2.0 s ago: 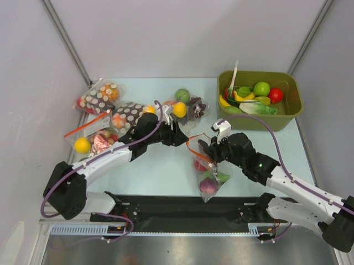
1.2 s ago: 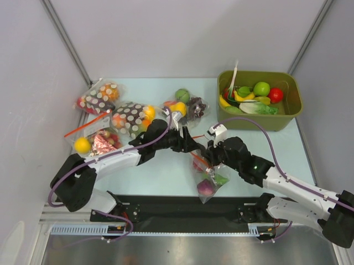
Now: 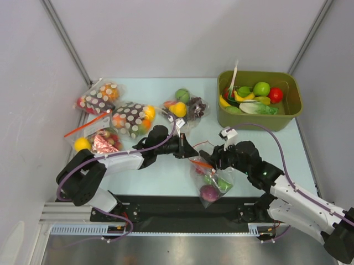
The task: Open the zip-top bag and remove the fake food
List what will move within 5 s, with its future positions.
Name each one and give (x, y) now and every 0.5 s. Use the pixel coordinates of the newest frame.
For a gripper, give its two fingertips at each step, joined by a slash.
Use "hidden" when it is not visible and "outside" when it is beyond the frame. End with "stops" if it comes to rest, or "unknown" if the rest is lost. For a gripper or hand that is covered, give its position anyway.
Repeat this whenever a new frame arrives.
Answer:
clear zip-top bag with orange zipper: (210, 173) (210, 174) (210, 173) (212, 171) (212, 174) (209, 174) (211, 173) (212, 174) (221, 170) (221, 166) (214, 161)
gray toy fish: (212, 165) (211, 165) (211, 163) (213, 161) (212, 164) (208, 163) (209, 165) (209, 162) (211, 143) (216, 126) (227, 110)
green toy gourd: (218, 183) (218, 183) (218, 182) (219, 181) (220, 184) (219, 183) (220, 184) (221, 183) (229, 171) (230, 167) (222, 165)
red toy apple: (202, 168) (202, 169) (202, 169) (204, 168) (207, 170) (206, 169) (208, 169) (210, 169) (220, 164) (219, 158) (211, 155)
purple toy onion: (209, 193) (209, 193) (208, 192) (209, 190) (209, 193) (207, 193) (209, 194) (211, 193) (227, 187) (231, 182) (223, 180)
robot's right gripper: (206, 158)/(213, 154) (205, 162)/(210, 159) (207, 158)/(207, 157) (210, 154)/(210, 154) (207, 160)/(208, 159) (198, 158)/(204, 153) (195, 155)/(202, 150) (199, 150)/(200, 150) (205, 126)/(207, 125) (218, 107)/(220, 106) (239, 84)/(241, 85)

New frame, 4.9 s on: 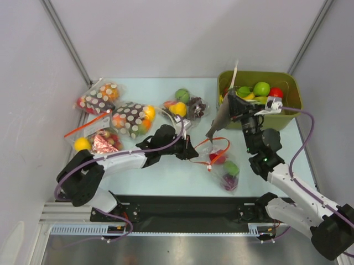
clear zip-top bag with orange zipper: (218, 164) (194, 151) (192, 151) (193, 151) (193, 151) (193, 152) (192, 156) (194, 160) (195, 161) (195, 158) (196, 162)
gray toy fish: (221, 114) (250, 93) (269, 92) (265, 98) stops
green toy gourd: (228, 166) (199, 160) (197, 161) (197, 161) (197, 161) (198, 162) (199, 163) (200, 163) (201, 163) (202, 160) (203, 166)
red toy apple: (217, 157) (187, 146) (184, 148) (184, 148) (184, 148) (183, 150) (183, 152) (185, 154) (186, 155) (187, 152) (188, 155)
purple toy onion: (230, 182) (194, 173) (194, 175) (193, 175) (193, 175) (194, 176) (195, 176) (196, 175) (197, 175) (198, 171) (195, 177)
robot's left gripper: (198, 154)/(198, 154) (179, 137)/(179, 137) (177, 139)/(177, 139) (178, 140)/(178, 140) (179, 139)/(179, 139) (179, 139)/(179, 139) (179, 144)/(179, 144) (184, 147)/(184, 147) stops
robot's right gripper: (232, 94)/(234, 94) (261, 71)/(263, 71) (282, 72)/(284, 73) (273, 75)/(285, 81) (245, 76)/(258, 77) (188, 129)/(191, 127) (190, 155)/(192, 154) (198, 166)/(203, 162) (194, 165)/(204, 158) (195, 160)/(205, 153) (192, 167)/(202, 160)

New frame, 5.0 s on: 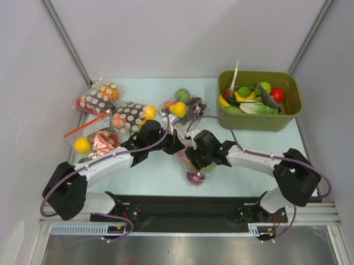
clear zip-top bag with orange zipper: (196, 162) (195, 165) (203, 161) (206, 161) (203, 160) (204, 158) (205, 157) (203, 157) (200, 157) (199, 158) (198, 158)
green toy gourd: (204, 165) (202, 173) (204, 160) (204, 158) (196, 152) (202, 138) (216, 122) (235, 104) (248, 88) (248, 91) (242, 100)
red toy apple: (188, 155) (191, 155) (204, 158) (205, 158) (203, 155) (202, 154) (203, 152) (203, 152) (199, 154) (196, 154) (195, 155)
purple toy onion: (195, 177) (192, 181) (208, 179) (210, 179) (210, 178) (210, 177) (210, 177) (209, 177) (206, 178) (203, 178) (202, 179)
robot's right gripper: (193, 167)/(202, 159) (192, 169)/(199, 164) (195, 156)/(203, 152) (196, 154)/(204, 151) (186, 147)/(193, 142) (195, 134)/(202, 130) (211, 115)/(220, 113) (232, 97)/(240, 96) (248, 79)/(256, 81) (249, 84)/(264, 89) (241, 85)/(254, 87)

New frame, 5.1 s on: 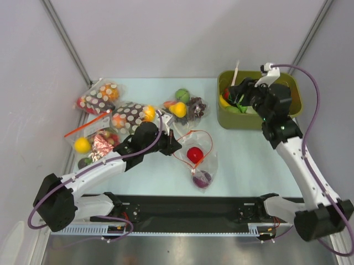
clear zip-top bag with orange zipper: (197, 158) (198, 159) (198, 161) (199, 159) (200, 157) (199, 154) (198, 151) (200, 152) (204, 154) (203, 148) (202, 146)
red toy apple: (195, 155) (196, 155) (196, 156) (196, 155) (195, 155) (194, 151) (193, 149) (191, 147) (191, 148) (186, 143) (185, 136)
purple toy onion: (202, 179) (202, 179) (202, 179) (202, 175) (202, 171) (201, 167) (199, 165) (207, 166) (213, 167) (212, 159) (212, 157)
robot's right gripper: (230, 87)/(241, 87) (187, 135)/(193, 132) (190, 157)/(196, 153) (190, 160)/(202, 154) (189, 157)/(204, 151) (185, 150)/(200, 144) (185, 146)/(197, 142) (188, 149)/(199, 144) (189, 152)/(198, 147) (184, 147)/(190, 140) (182, 143)/(187, 138)

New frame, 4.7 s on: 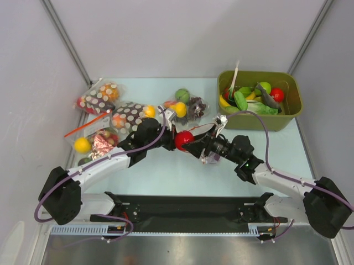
clear zip-top bag with orange zipper: (202, 145) (202, 147) (202, 148) (200, 149) (197, 149) (193, 149) (192, 150) (192, 150) (191, 151) (189, 153) (189, 155)
red toy apple: (184, 141) (185, 132) (186, 123) (201, 109) (228, 102) (256, 94) (256, 102) (253, 109) stops
purple toy onion: (211, 156) (212, 158) (212, 160) (211, 162) (209, 163) (206, 164) (205, 165) (204, 165) (203, 166) (201, 168) (196, 172)
robot's left gripper: (185, 142)/(185, 142) (185, 140)/(185, 140) (184, 144)/(184, 144) (181, 142)/(181, 142) (177, 140)/(177, 140) (175, 141)/(175, 141) stops
robot's right gripper: (182, 144)/(188, 138) (184, 144)/(188, 137) (181, 146)/(184, 136) (200, 106)/(209, 98) (244, 88)/(256, 89) (253, 92)/(266, 96) (253, 92)/(271, 98) (225, 95)/(237, 94) (184, 135)/(190, 130) (180, 148)/(186, 144) (189, 160)/(195, 156)

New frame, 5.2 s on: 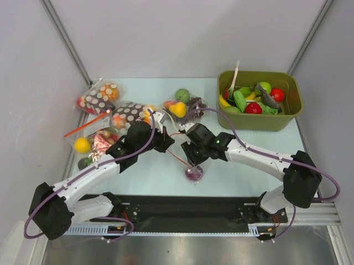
clear zip-top bag with orange zipper: (189, 156) (191, 161) (192, 167) (195, 179) (198, 189) (198, 186) (205, 173) (206, 170) (207, 170) (210, 170) (208, 175)
purple toy onion: (194, 173) (195, 177) (195, 182) (198, 192) (199, 200) (198, 198) (204, 188) (206, 184) (208, 184) (206, 183) (204, 187)
robot's left gripper: (174, 140)/(174, 140) (175, 144)/(175, 144) (173, 150)/(177, 152) (172, 149)/(178, 152) (170, 147)/(177, 151) (170, 147)/(177, 152) (177, 152)/(184, 159) (185, 161)/(194, 167) (194, 163)/(194, 163) (195, 157)/(195, 157) (195, 156)/(195, 156)
robot's right gripper: (189, 163)/(195, 159) (188, 167)/(195, 163) (188, 173)/(197, 168) (190, 191)/(202, 183) (190, 201)/(203, 193) (189, 197)/(202, 190) (203, 162)/(203, 162) (200, 160)/(200, 160) (201, 161)/(201, 161) (201, 172)/(209, 170) (202, 182)/(212, 179)

